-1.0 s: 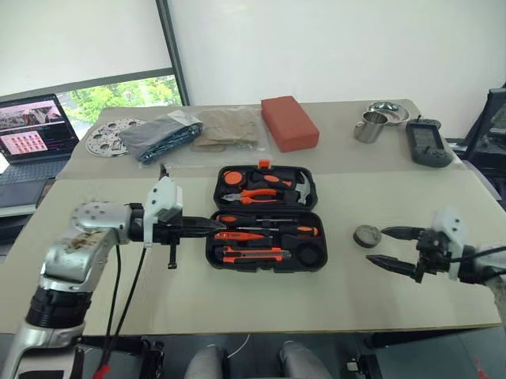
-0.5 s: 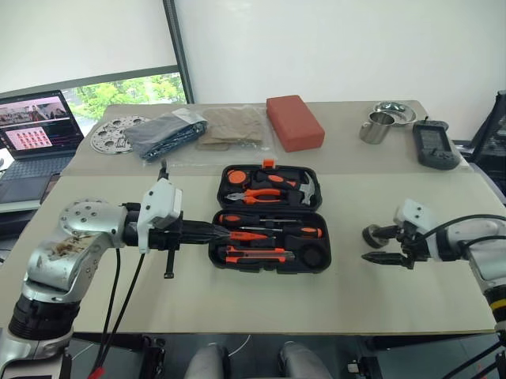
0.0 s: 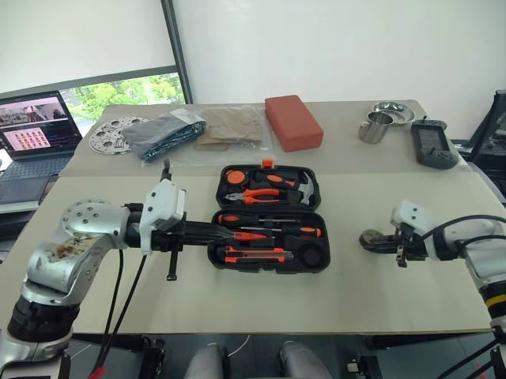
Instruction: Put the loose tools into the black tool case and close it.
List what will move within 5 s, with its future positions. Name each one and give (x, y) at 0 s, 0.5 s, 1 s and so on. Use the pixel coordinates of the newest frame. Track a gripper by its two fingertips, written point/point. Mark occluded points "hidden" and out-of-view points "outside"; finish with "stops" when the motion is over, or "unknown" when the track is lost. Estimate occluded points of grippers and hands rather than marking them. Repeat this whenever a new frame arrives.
black tape roll: (372, 240) (333, 245) (313, 252) (311, 254) (312, 255) (312, 256) (312, 256) (312, 256) (312, 256) (312, 256) (313, 250)
black tool case: (269, 220) (269, 220) (269, 220) (269, 220) (269, 220) (269, 220) (269, 220) (269, 220) (269, 220) (270, 219) (272, 209)
left gripper: (236, 238)/(235, 235) (234, 240)/(233, 237) (233, 241)/(232, 238) (229, 235)/(228, 231) (228, 237)/(227, 233) (226, 224)/(225, 222) (216, 192)/(214, 189) (214, 178)/(211, 176) (227, 185)/(225, 182) (242, 188)/(240, 186) (237, 179)/(234, 176)
right gripper: (363, 248)/(369, 241) (323, 258)/(330, 249) (307, 273)/(306, 251) (294, 267)/(294, 232) (292, 263)/(294, 247) (298, 215)/(301, 212) (312, 188)/(314, 184) (316, 193)/(317, 189) (311, 196)/(313, 192) (310, 194)/(311, 190) (316, 189)/(318, 185)

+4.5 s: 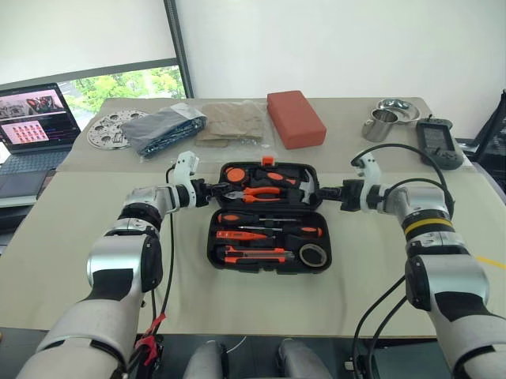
black tape roll: (312, 256) (313, 250) (314, 244) (315, 240) hidden hidden hidden hidden hidden hidden hidden
black tool case: (270, 219) (272, 209) (274, 200) (276, 198) (277, 213) (278, 226) (279, 216) (279, 207) (281, 199) (283, 198) (285, 196)
left gripper: (242, 188)/(240, 186) (237, 179)/(234, 176) (232, 170)/(229, 167) (225, 169)/(222, 163) (209, 186)/(199, 168) (201, 188)/(183, 159) (226, 194)/(210, 168) (251, 201)/(237, 177) (272, 206)/(261, 184) (275, 205)/(264, 184) (278, 207)/(267, 185)
right gripper: (310, 194)/(311, 190) (316, 189)/(318, 185) (323, 184)/(325, 180) (327, 191)/(330, 185) (339, 237)/(343, 221) (342, 287)/(345, 263) (323, 266)/(332, 246) (304, 245)/(319, 230) (290, 226)/(311, 217) stops

